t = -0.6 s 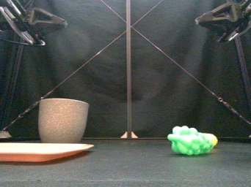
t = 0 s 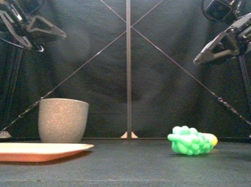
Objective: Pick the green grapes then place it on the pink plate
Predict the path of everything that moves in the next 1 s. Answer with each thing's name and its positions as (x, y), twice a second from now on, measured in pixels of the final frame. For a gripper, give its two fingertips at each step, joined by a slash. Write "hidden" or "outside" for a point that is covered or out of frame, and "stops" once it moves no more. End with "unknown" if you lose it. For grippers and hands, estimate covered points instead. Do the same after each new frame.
right gripper: (196, 63)/(194, 61) (192, 86)/(188, 83) (195, 125)/(184, 121)

